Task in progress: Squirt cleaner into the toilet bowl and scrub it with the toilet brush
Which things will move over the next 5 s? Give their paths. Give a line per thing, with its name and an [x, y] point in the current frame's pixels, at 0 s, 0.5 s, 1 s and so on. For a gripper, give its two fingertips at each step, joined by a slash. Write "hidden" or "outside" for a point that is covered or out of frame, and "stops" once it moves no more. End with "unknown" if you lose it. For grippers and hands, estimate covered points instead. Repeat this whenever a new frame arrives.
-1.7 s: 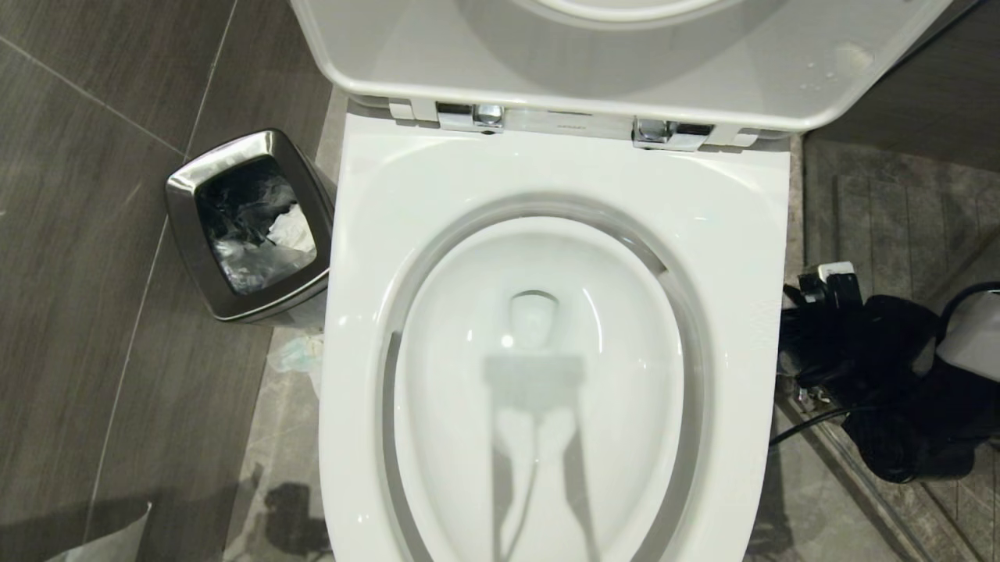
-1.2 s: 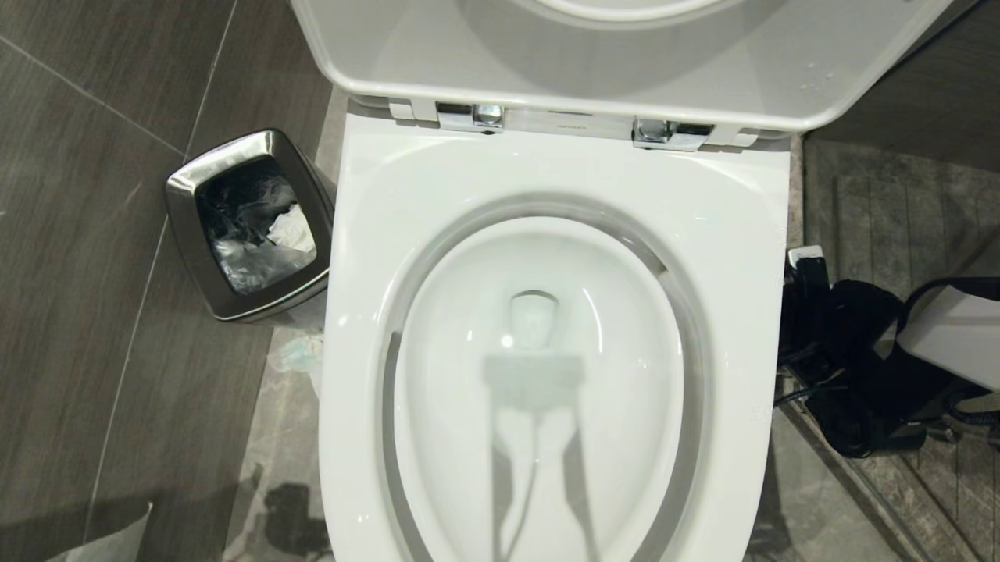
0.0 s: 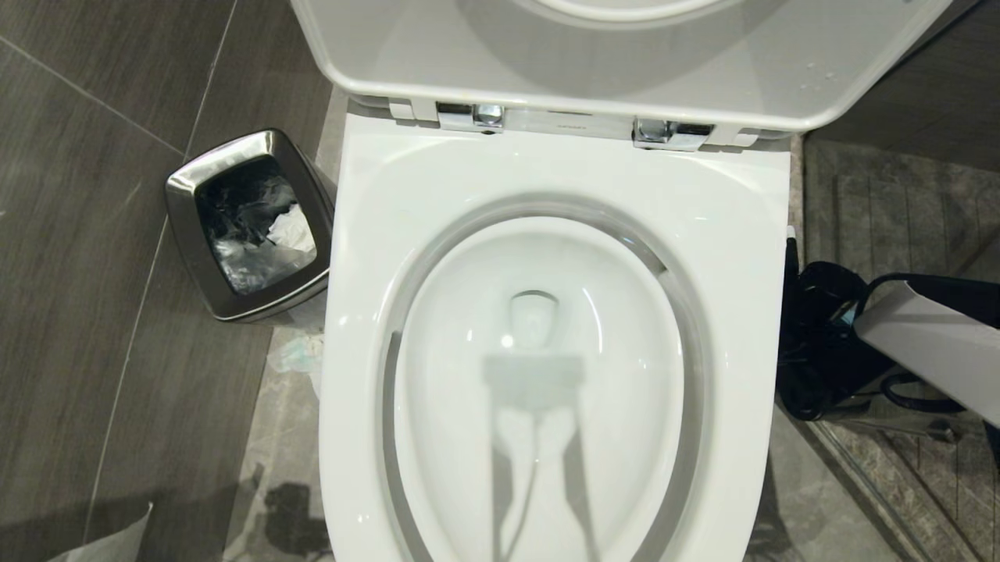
robot's right gripper: [686, 246]/[746, 237] [682, 242]/[741, 232] [680, 230]/[739, 219] [677, 230]/[737, 219] [676, 223]/[735, 212] [674, 222]/[733, 211] stops

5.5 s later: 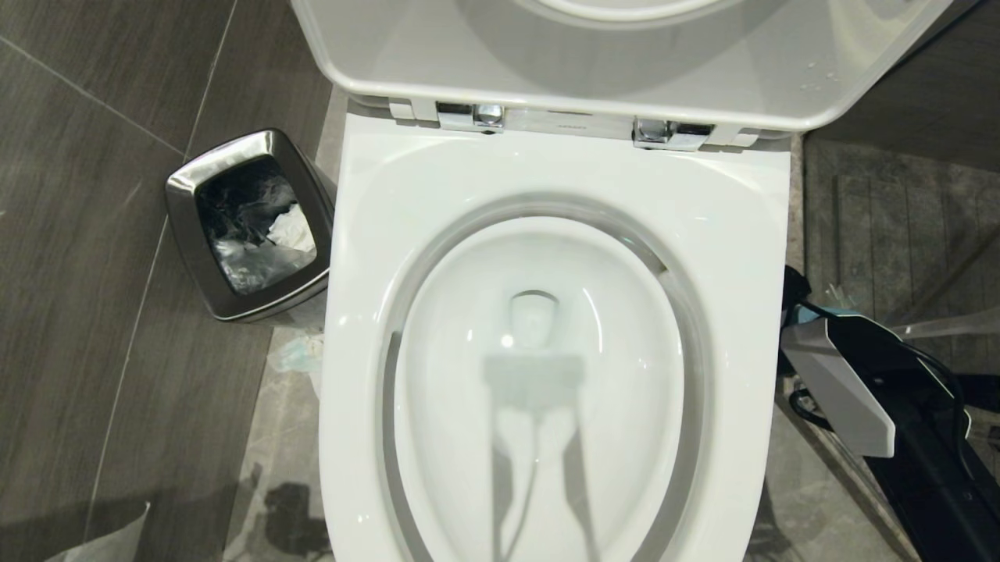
white cleaner bottle with orange cap: hidden hidden hidden hidden hidden [828, 131] [869, 91] [910, 53] [969, 59] [992, 89] hidden
robot's right gripper: [671, 213]/[731, 202] [683, 210]/[718, 203] [692, 203]/[723, 198] [716, 178]/[749, 173] [747, 139]/[783, 134] [788, 95]/[830, 89] [853, 43]/[905, 36] [937, 4]/outside outside outside outside

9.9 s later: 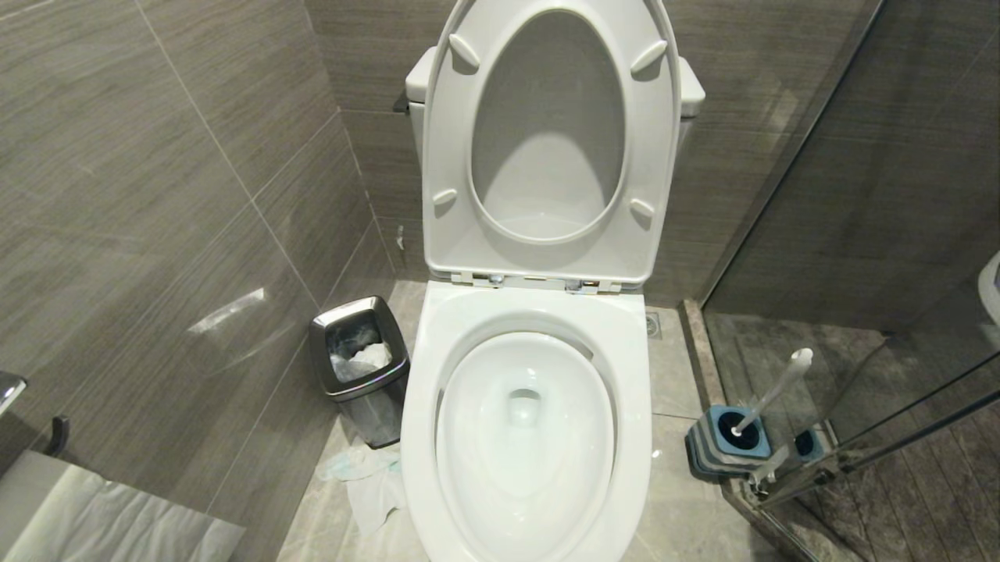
white cleaner bottle with orange cap: [997, 284] [973, 190] [873, 167] [774, 162] [696, 203] [666, 221] [658, 223] [658, 230] [662, 238] [668, 239] [683, 235]
robot's right gripper: outside outside [839, 147]/[896, 128] [737, 176]/[783, 155] [666, 213]/[705, 193] [642, 227]/[676, 202] [634, 236]/[663, 205] [637, 240]/[661, 204] [642, 246]/[659, 208] [652, 252]/[661, 212] [674, 245]/[678, 205]

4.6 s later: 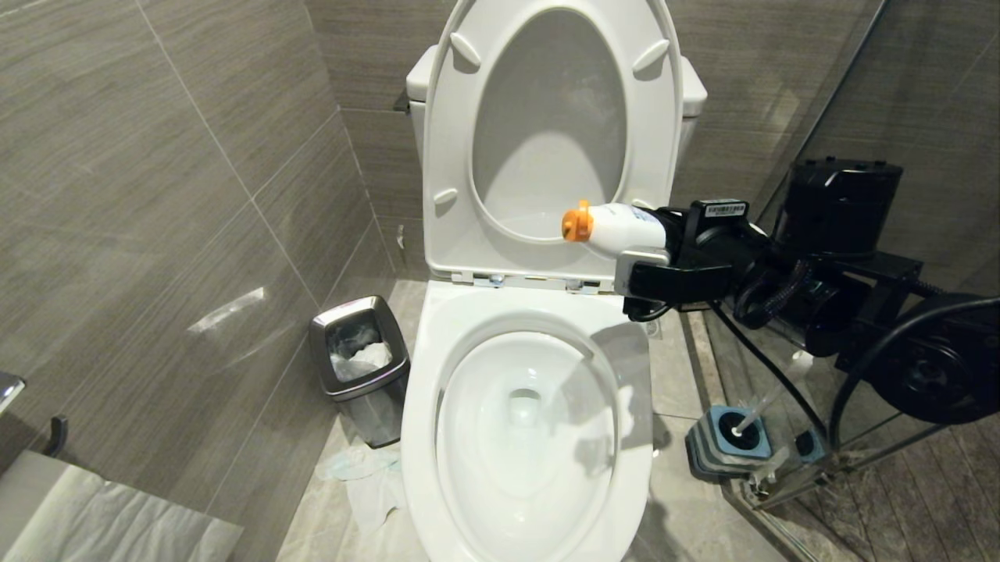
white cleaner bottle with orange cap: [669, 239] [686, 234] [699, 219] [705, 208] [692, 206] [670, 207] [660, 213] [648, 217] [624, 211] [619, 218] [673, 244]
robot's right gripper: [655, 250]/[663, 210] [676, 247]/[678, 207] [686, 239]/[680, 201] [695, 228]/[688, 191] [686, 229]/[678, 191] [663, 225]/[655, 187] [648, 232]/[645, 193] [639, 228]/[651, 186] [613, 222]/[642, 183] [597, 218]/[636, 187] [655, 256]/[695, 228]

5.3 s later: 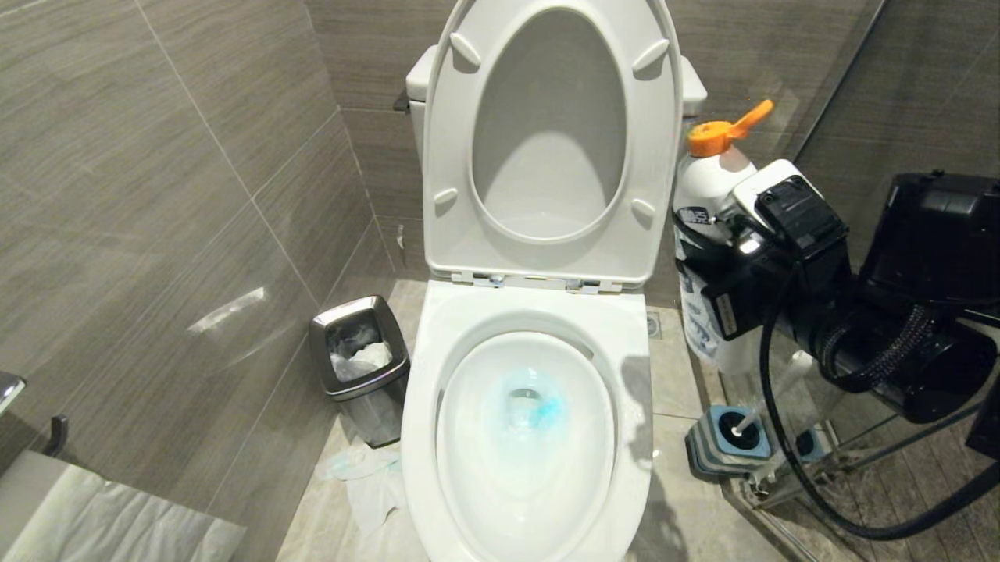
white cleaner bottle with orange cap: [717, 254] [749, 239] [784, 239] [823, 249] [825, 254] [808, 267] [791, 279] [771, 294] [762, 288] [755, 277] [736, 253]
robot's right gripper: [692, 258]/[734, 236] [722, 239]/[765, 227] [755, 237]/[798, 229] [797, 241]/[841, 236] [802, 245]/[846, 240] [786, 265]/[827, 261] [770, 274]/[807, 272] [752, 294]/[787, 292] [747, 285]/[782, 283] [741, 275]/[774, 273] [718, 247]/[750, 245]

